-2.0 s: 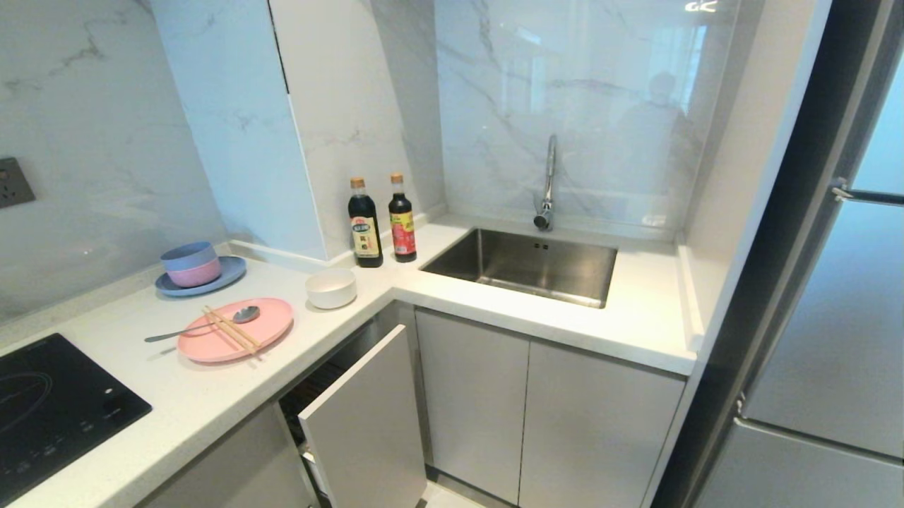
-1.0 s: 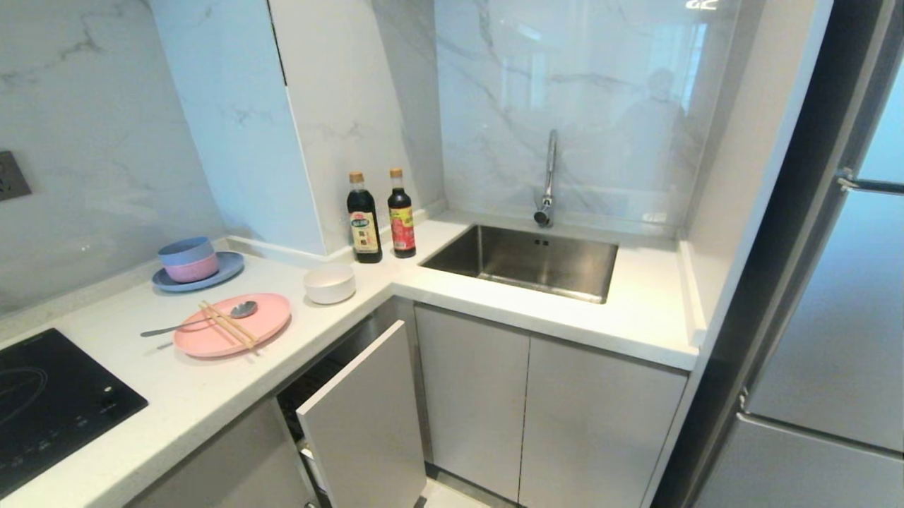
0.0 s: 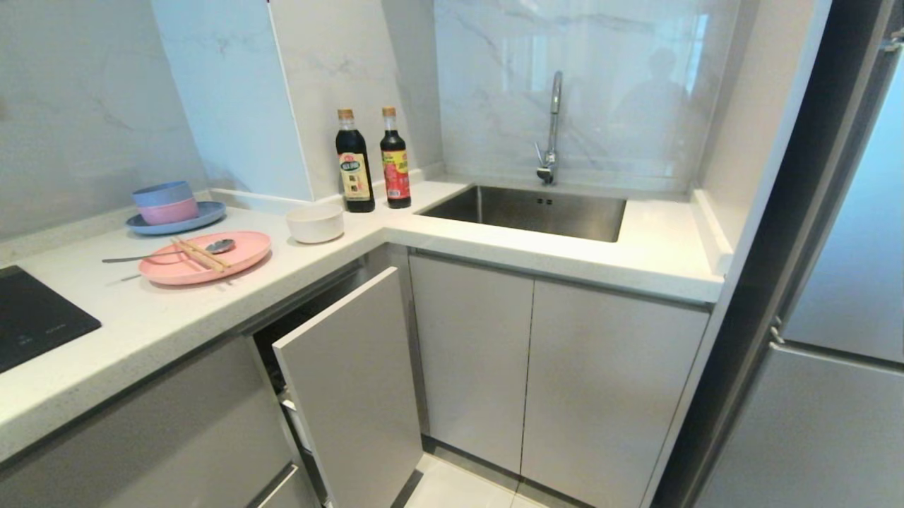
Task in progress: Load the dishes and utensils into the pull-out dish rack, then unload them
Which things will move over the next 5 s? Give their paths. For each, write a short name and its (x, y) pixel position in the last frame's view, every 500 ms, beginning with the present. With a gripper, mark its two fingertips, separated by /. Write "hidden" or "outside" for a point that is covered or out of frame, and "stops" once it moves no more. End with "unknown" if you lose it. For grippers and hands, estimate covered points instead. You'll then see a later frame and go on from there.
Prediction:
pair of wooden chopsticks: (199, 255) (188, 227) (188, 227) (188, 227) (188, 227) (188, 227) (188, 227) (188, 227) (188, 227) hidden hidden
robot's left gripper: outside outside outside outside outside outside (171, 155)/(172, 155) (292, 220)/(293, 220) (306, 246)/(341, 251) (322, 266)/(366, 275) (334, 284)/(380, 296)

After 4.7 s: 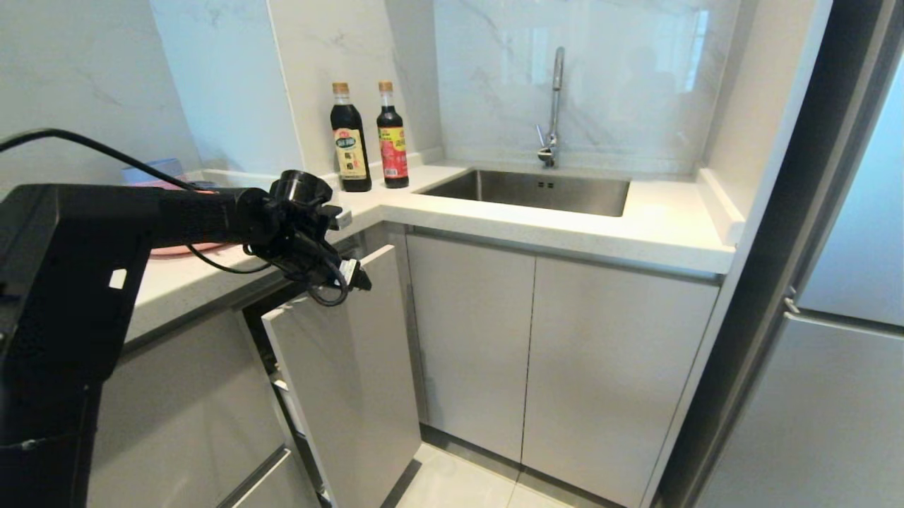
pull-out dish rack drawer: (343, 384) (356, 390) (368, 395) (381, 401) (399, 408) (414, 413) stops
robot's left gripper: (325, 276)/(371, 286) (343, 291)/(390, 304) (374, 298)/(425, 306) (412, 308)/(464, 311) (444, 325)/(500, 323) (470, 344)/(531, 337) (483, 354)/(549, 346) (463, 334)/(529, 328) (411, 274)/(466, 270) (318, 184)/(319, 183) outside

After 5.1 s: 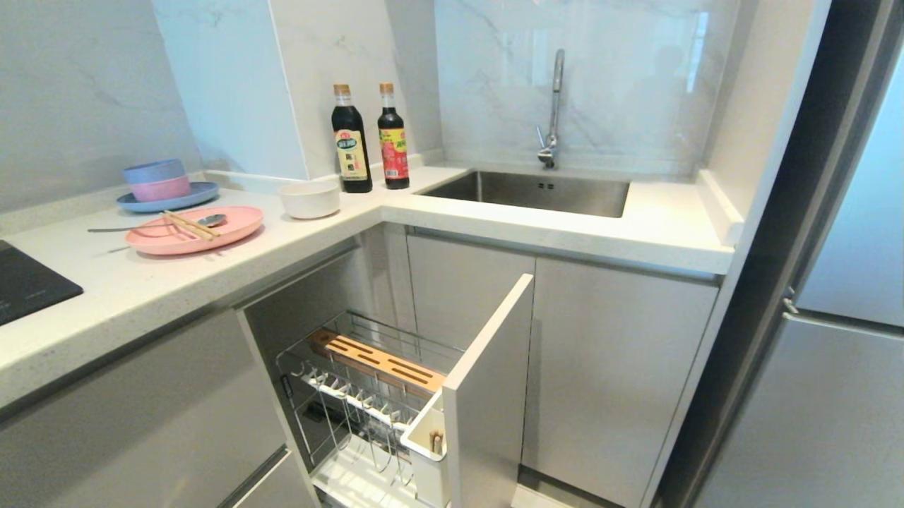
pull-out dish rack drawer: (420, 415) (420, 415) (420, 415) (420, 415) (420, 415) (419, 412) (414, 397) (409, 383) (404, 371) (398, 360) (387, 351)
pair of wooden chopsticks: (188, 227) (188, 227) (188, 227) (188, 227) (188, 227) (181, 223) (144, 205) (106, 187) (45, 170) (4, 159) hidden

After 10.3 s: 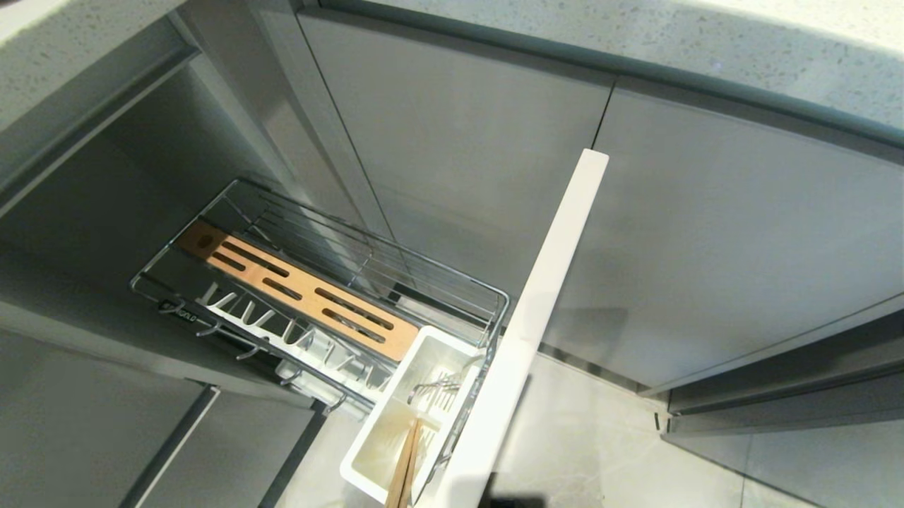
pair of wooden chopsticks: hidden hidden hidden hidden hidden hidden (101, 289) (135, 400) (162, 415) (195, 424) (201, 447)
robot's left gripper: outside outside outside outside outside outside outside outside (75, 470)/(77, 483) (163, 450)/(169, 460) (216, 490)/(226, 500)

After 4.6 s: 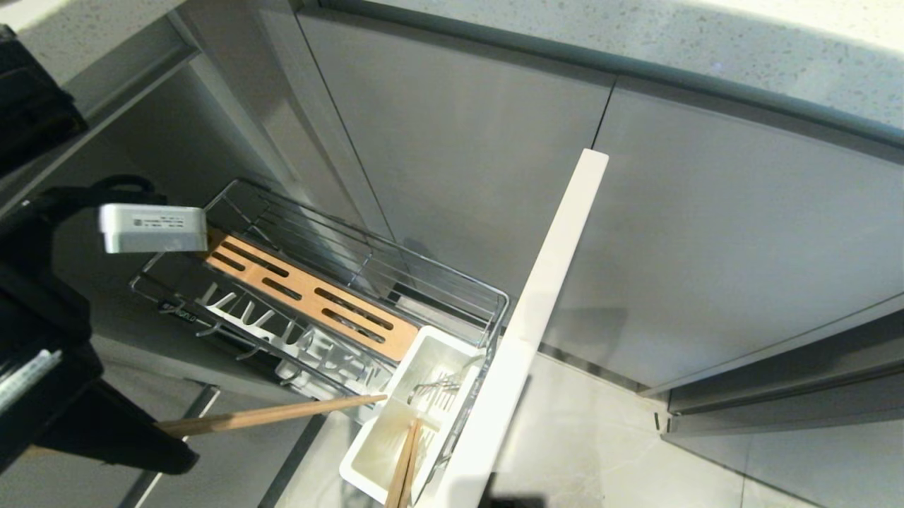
pair of wooden chopsticks: (201, 426) (201, 452) (212, 474) (250, 480) (304, 470) (336, 465) (351, 462) (358, 463) (354, 467) stops
robot's left gripper: (175, 459)/(181, 470) (218, 488)/(229, 497) (241, 503)/outside outside (326, 498)/(339, 504) (350, 494)/(363, 499) (367, 489)/(381, 494) (370, 492)/(384, 497) (343, 475)/(410, 496) (301, 448)/(393, 476) (279, 388)/(340, 395)

